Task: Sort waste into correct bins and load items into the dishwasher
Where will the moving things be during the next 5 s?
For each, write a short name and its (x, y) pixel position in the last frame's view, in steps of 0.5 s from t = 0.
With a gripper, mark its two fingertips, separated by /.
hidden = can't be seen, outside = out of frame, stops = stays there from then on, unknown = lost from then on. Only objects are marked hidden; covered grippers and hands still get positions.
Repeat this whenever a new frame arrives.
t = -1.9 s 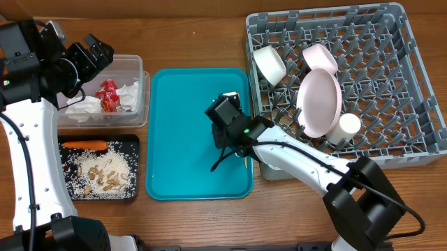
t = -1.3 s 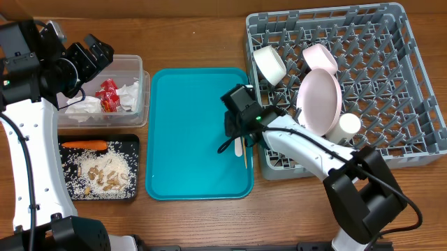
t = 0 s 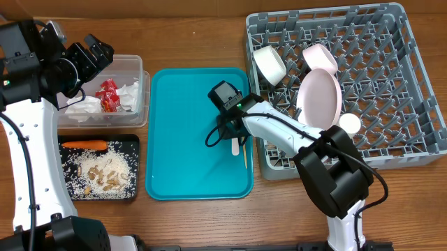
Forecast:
pale pink plastic utensil: (235, 124) (235, 124) (236, 123) (235, 123) (233, 123) (230, 123) (226, 121) stops
robot's right gripper: (228, 130)/(238, 129) (228, 131)/(238, 129) (217, 132)/(244, 127) (220, 132)/(241, 128) (226, 130)/(236, 128) (230, 130)/(232, 129) (230, 128)/(230, 128) (217, 119)/(229, 117) (218, 115)/(230, 113) (220, 112)/(225, 111) (218, 111)/(224, 110)

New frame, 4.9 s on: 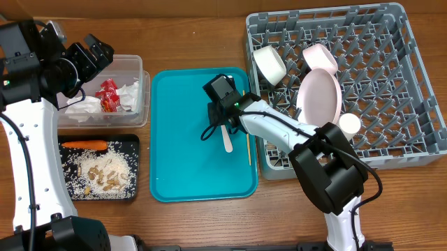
pale pink plastic utensil: (223, 122) (223, 122) (223, 121) (228, 119) (251, 115) (286, 108) (300, 111) (296, 117) (293, 124) stops
robot's right gripper: (218, 112)/(225, 111) (217, 112)/(224, 111) (221, 112)/(221, 112) (225, 115)/(226, 115) (243, 98)/(244, 98) (288, 90)/(288, 90) (296, 97)/(297, 97) (293, 102)/(296, 101) (288, 102)/(298, 101) (233, 91)/(259, 85) (196, 124)/(218, 110)

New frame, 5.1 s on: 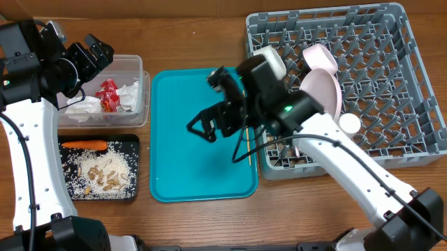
robot's right gripper: (190, 130)/(212, 116) (203, 124)/(228, 120) (222, 119)/(239, 118) (229, 118)/(246, 117) (230, 122)/(247, 121) (233, 125)/(248, 125) (241, 123)/(245, 123) (242, 121)/(242, 121) (244, 118)/(244, 118) (245, 122)/(245, 122) (248, 122)/(248, 122)

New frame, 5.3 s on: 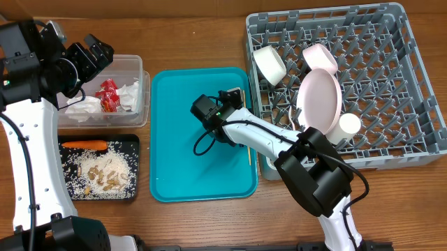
wooden chopstick: (247, 128) (247, 128) (247, 128) (247, 128) (247, 128) (247, 128) (244, 128) (237, 128) (233, 128) stops
robot's right gripper: (249, 121)/(249, 121) (247, 123)/(247, 123) (245, 124)/(246, 124) (239, 129)/(239, 129) (245, 127)/(245, 127) (251, 123)/(251, 123) (249, 125)/(249, 125) (241, 132)/(244, 131) (238, 125)/(239, 124) (221, 112)/(235, 110) (225, 117)/(240, 117)

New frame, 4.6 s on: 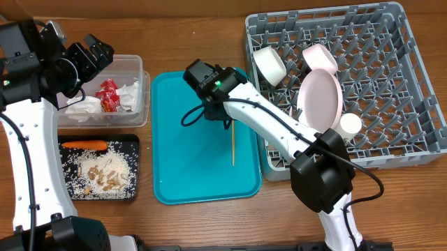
wooden chopstick: (233, 128) (233, 128) (233, 128) (233, 128) (233, 128) (233, 128) (233, 128) (232, 128) (232, 129) (231, 125) (246, 117)
robot's right gripper: (223, 112)/(236, 111) (224, 117)/(240, 117) (222, 118)/(237, 117) (224, 120)/(239, 120) (231, 120)/(245, 120) (233, 120)/(241, 121) (230, 123)/(237, 123) (233, 123)/(234, 123) (233, 123)/(233, 123) (231, 119)/(231, 119) (241, 105)/(241, 105)

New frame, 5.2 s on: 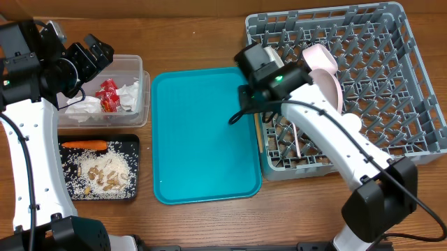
wooden chopstick: (256, 114) (281, 105) (291, 107) (295, 108) (293, 112) (293, 112) (291, 112) (288, 114) stops
robot's right gripper: (257, 101)/(257, 101) (279, 93)/(279, 93) (294, 91)/(294, 91) (294, 94)/(294, 94) (292, 97)/(292, 97) (292, 98)/(292, 98) (289, 98)/(296, 98) (293, 100)/(295, 100) (280, 87)/(316, 84) stops

